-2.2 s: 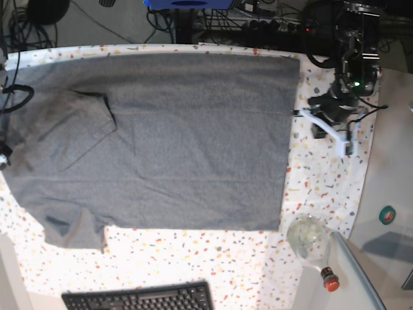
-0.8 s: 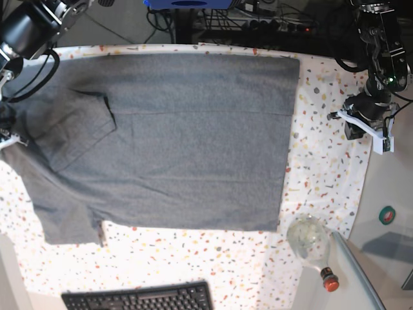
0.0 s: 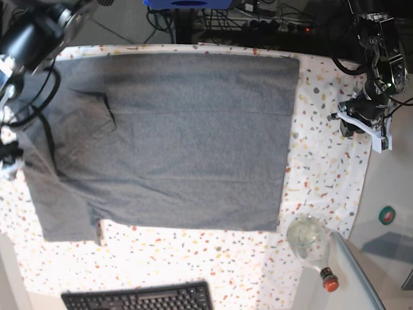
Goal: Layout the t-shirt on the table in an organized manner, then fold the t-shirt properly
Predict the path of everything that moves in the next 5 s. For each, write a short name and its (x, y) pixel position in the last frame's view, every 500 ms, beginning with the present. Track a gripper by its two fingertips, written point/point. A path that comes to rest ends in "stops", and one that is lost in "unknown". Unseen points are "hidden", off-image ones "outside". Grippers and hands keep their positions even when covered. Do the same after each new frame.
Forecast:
grey t-shirt: (150, 140) (150, 140) (149, 140) (148, 141) (148, 141) (147, 140) (145, 135) (142, 129) (140, 125) stops
robot's left gripper: (356, 133)/(345, 135) (356, 130)/(345, 133) (354, 130)/(343, 132) (333, 164)/(310, 168) (288, 180)/(261, 189) (276, 179)/(276, 179) (291, 162)/(291, 162) (286, 131)/(285, 131) (325, 125)/(301, 134) (320, 148)/(298, 160) (309, 158)/(286, 169)
robot's right gripper: (11, 178)/outside (21, 170)/(11, 163) (26, 170)/(25, 169) (18, 196)/(17, 196) stops

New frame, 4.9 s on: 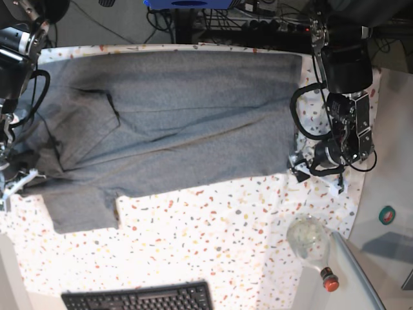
grey t-shirt: (140, 125) (140, 125) (140, 125) (140, 125) (140, 129) (145, 141) (146, 139) (144, 129) (142, 116) (141, 110) (141, 109)
robot's left gripper: (311, 157)/(288, 168) (303, 155)/(280, 165) (302, 161)/(279, 171) (295, 163)/(283, 168) (284, 184)/(283, 184) (286, 219)/(285, 220) (276, 226)/(275, 226) (297, 194)/(296, 194) (301, 144)/(300, 145) (300, 133)/(299, 133) (299, 124)/(298, 124)
robot's right gripper: (20, 195)/(18, 194) (20, 195)/(18, 194) (20, 195)/(19, 194) (20, 195)/(19, 194) (22, 197)/(21, 197) (11, 216)/(10, 216) (8, 212)/(7, 212) (4, 198)/(3, 198) (4, 173)/(3, 173) (15, 147)/(14, 147) (9, 149)/(8, 149)

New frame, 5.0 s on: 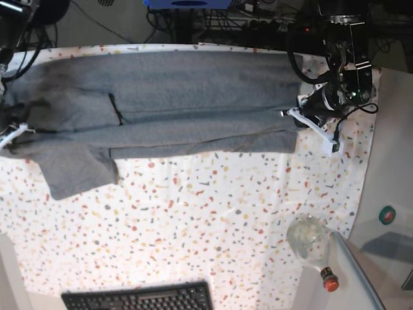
robot's left gripper: (299, 124)/(298, 124) (287, 118)/(286, 118) (293, 120)/(292, 120) (297, 126)/(296, 126) (314, 131)/(289, 132) (299, 113)/(299, 113) (289, 106)/(289, 106) (302, 126)/(302, 126) (361, 111)/(361, 111) (368, 101)/(368, 102) (373, 104)/(373, 104)
robot's right gripper: (9, 149)/(8, 149) (3, 153)/(2, 153) (9, 144)/outside outside (4, 162)/(4, 162) (12, 147)/(12, 147) (11, 155)/(11, 155) outside (60, 204)/(41, 201) (66, 196)/(48, 193) (55, 184)/(55, 184)

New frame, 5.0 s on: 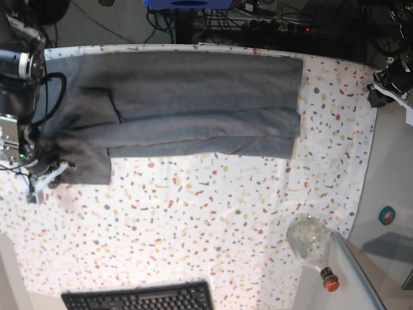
grey t-shirt: (142, 109) (144, 108) (148, 105) (148, 107) (147, 109) (147, 111) (144, 132) stops
robot's left gripper: (373, 104)/(373, 104) (375, 107)/(375, 107) (383, 111)/(383, 111) (383, 111)/(383, 111) (301, 114)/(301, 114) (259, 116)/(259, 116) (258, 141)/(258, 141) (265, 138)/(265, 138) (320, 150)/(293, 149) (312, 141)/(285, 147) (292, 150)/(266, 155)
robot's right gripper: (55, 184)/(55, 184) (66, 170)/(65, 171) (79, 126)/(78, 127) (80, 104)/(80, 104) (28, 131)/(22, 130) (10, 127)/(9, 127) (8, 141)/(8, 141) outside (17, 149)/(16, 149) (29, 141)/(29, 141) (28, 135)/(28, 135)

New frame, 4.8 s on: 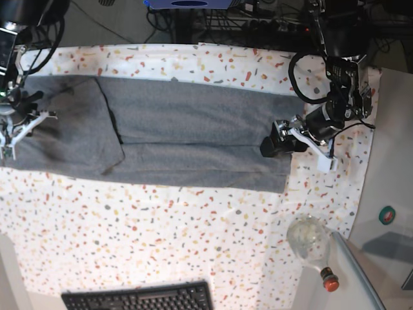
grey t-shirt: (146, 133) (146, 133) (162, 131) (153, 131) (148, 130) (145, 130) stops
robot's left gripper: (293, 149)/(266, 153) (286, 148)/(272, 151) (301, 145)/(300, 145) (239, 147)/(238, 146) (195, 135)/(194, 134) (187, 142)/(186, 141) (173, 137)/(172, 136) (174, 138)/(172, 137) (179, 147)/(147, 129) (149, 150)/(132, 137) (218, 136)/(218, 136)
robot's right gripper: (29, 137)/(28, 137) (28, 134)/(28, 133) (25, 128)/(24, 128) (21, 132)/(21, 132) (19, 132)/(19, 131) (19, 132)/(18, 132) (19, 132)/(19, 132) (19, 132)/(18, 132) (19, 132)/(18, 132) (18, 135)/(18, 135) (26, 151)/(25, 151)

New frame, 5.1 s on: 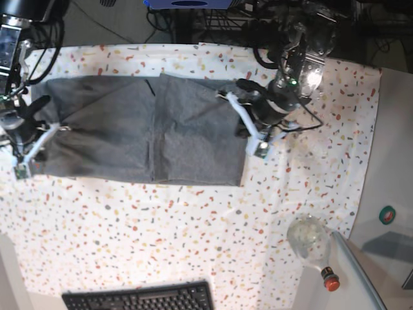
grey t-shirt: (141, 130) (141, 130) (141, 130) (141, 131) (141, 132) (141, 132) (141, 132) (141, 132) (129, 134) (133, 136) (153, 136)
robot's left gripper: (239, 134)/(239, 134) (362, 92)/(362, 92) (361, 87)/(361, 87) (361, 89)/(361, 89) (357, 84)/(357, 84) (327, 106)/(327, 106) (288, 131)/(288, 131) (259, 139)/(259, 139) (236, 137)/(236, 137) (199, 138)/(199, 138) (200, 140)/(199, 140)
robot's right gripper: (41, 162)/(41, 162) (143, 201)/(120, 206) (161, 180)/(145, 183) (154, 185)/(153, 185) (159, 182)/(136, 186) (37, 170)/(19, 161) (41, 144)/(27, 134) (60, 138)/(45, 129) (56, 134)/(54, 133) (66, 152)/(65, 153) (129, 163)/(127, 163)

